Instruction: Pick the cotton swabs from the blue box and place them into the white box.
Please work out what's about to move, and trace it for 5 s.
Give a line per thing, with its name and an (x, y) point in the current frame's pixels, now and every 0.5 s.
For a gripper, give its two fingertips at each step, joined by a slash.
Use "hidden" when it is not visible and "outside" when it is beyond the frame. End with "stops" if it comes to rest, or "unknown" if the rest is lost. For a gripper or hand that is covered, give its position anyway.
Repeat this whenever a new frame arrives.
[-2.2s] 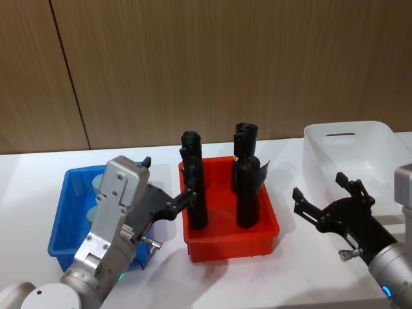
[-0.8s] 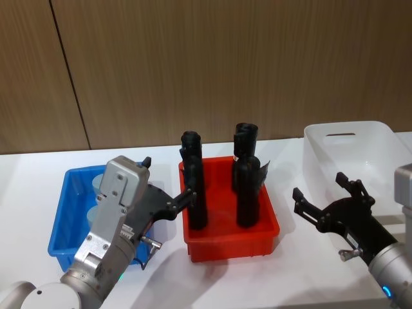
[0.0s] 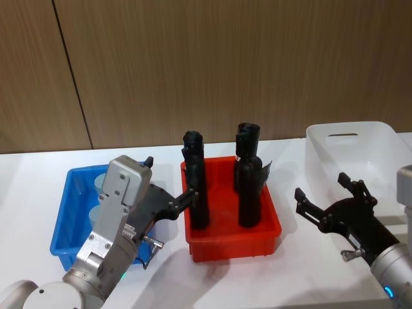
cotton swab jar with blue lid: (102, 224) hidden hidden (102, 224) (102, 224) (102, 224) (106, 223) (101, 224) (95, 213) (108, 187) (135, 157)
robot's left gripper: (148, 164)/(190, 183) (139, 169)/(181, 187) (107, 182)/(150, 193) (76, 194)/(118, 199) (73, 195)/(112, 199) (80, 200)/(117, 204) (85, 208)/(121, 212) (86, 215)/(110, 217) (78, 206)/(103, 209) (88, 170)/(114, 178) (121, 140)/(147, 150)

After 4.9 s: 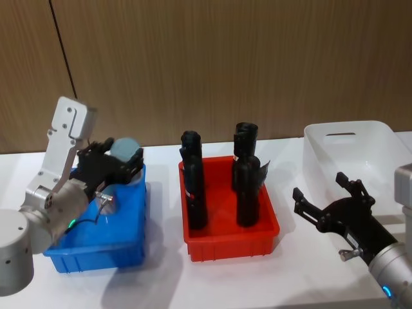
cotton swab jar with blue lid: (128, 162) (160, 142) (181, 138) (204, 140) (221, 142) (228, 142) stops
robot's left gripper: (113, 145)/(139, 155) (142, 126)/(168, 135) (164, 121)/(188, 131) (191, 121)/(214, 131) (210, 121)/(231, 133) (216, 121)/(237, 133) stops
robot's right gripper: (296, 190)/(337, 175) (296, 190)/(337, 175) (296, 190)/(337, 175) (296, 190)/(337, 175) (296, 190)/(337, 175) (292, 190)/(333, 173) (274, 188)/(313, 166) (257, 183)/(293, 159) (245, 177)/(280, 153) (233, 172)/(268, 149) (224, 170)/(259, 147)

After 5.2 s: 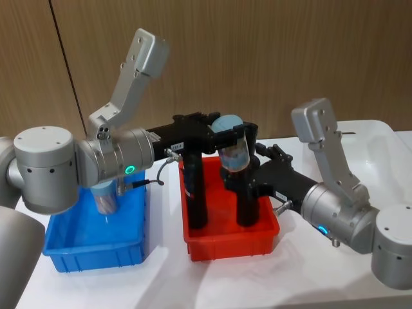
cotton swab jar with blue lid: (230, 143) (230, 143) (232, 143) (233, 140) (234, 136) (263, 133) (298, 130) (338, 126) (361, 133) (363, 174) (375, 207)
robot's right gripper: (221, 170)/(255, 146) (215, 167)/(249, 144) (219, 159)/(242, 144) (221, 153)/(243, 139) (221, 152)/(243, 138) (239, 154)/(261, 141) (281, 145)/(304, 136) (324, 136)/(349, 129) (346, 143)/(370, 137) (353, 148)/(379, 143) (350, 149)/(387, 142)

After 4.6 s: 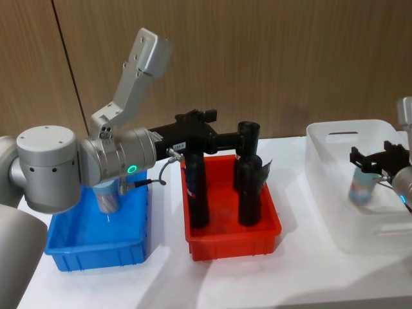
cotton swab jar with blue lid: (364, 183) (378, 213) (372, 213) (374, 214) (376, 214) (378, 214) hidden hidden hidden (375, 214) (375, 214)
robot's left gripper: (212, 118)/(244, 137) (212, 118)/(244, 137) (212, 118)/(244, 137) (212, 118)/(244, 137) (209, 121)/(241, 140) (188, 137)/(223, 157) (169, 150)/(207, 170) (152, 162)/(193, 182) (148, 164)/(190, 183) stops
robot's right gripper: (352, 148)/(381, 143) (351, 148)/(388, 142) (352, 146)/(389, 140) (353, 145)/(390, 140) (352, 146)/(389, 140) (341, 155)/(379, 146) (328, 165)/(367, 155) (312, 177)/(352, 165) (297, 189)/(339, 174) (289, 196)/(331, 180) (285, 191)/(325, 173)

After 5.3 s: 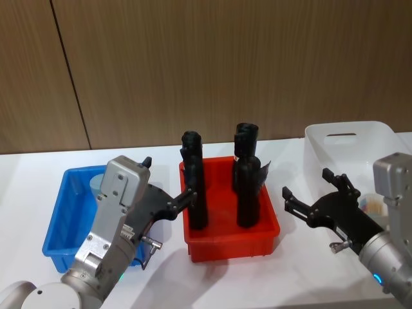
robot's right gripper: (284, 189)/(323, 171) (283, 190)/(321, 171) (277, 189)/(313, 169) (266, 189)/(299, 167) (259, 189)/(290, 167) (257, 180)/(287, 162) (252, 174)/(280, 158) (240, 178)/(266, 162) (234, 179)/(258, 162) (234, 175)/(258, 158) (243, 172)/(268, 156)

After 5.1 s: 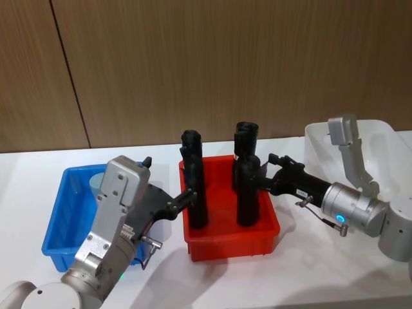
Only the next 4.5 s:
cotton swab jar with blue lid: hidden hidden hidden hidden hidden (375, 214) (375, 214) (375, 214) (375, 214) (384, 216)
black roll of garbage bags: (248, 191) (249, 189) (250, 188) (250, 186) (249, 178) (257, 157) (286, 125) (332, 103) (372, 104) (376, 144)
robot's right gripper: (244, 172)/(269, 156) (244, 171)/(269, 156) (240, 171)/(264, 156) (242, 168)/(258, 157) (242, 161)/(255, 152) (248, 140)/(262, 131) (281, 105)/(297, 97) (326, 82)/(345, 74) (370, 83)/(393, 76) (381, 97)/(407, 89)

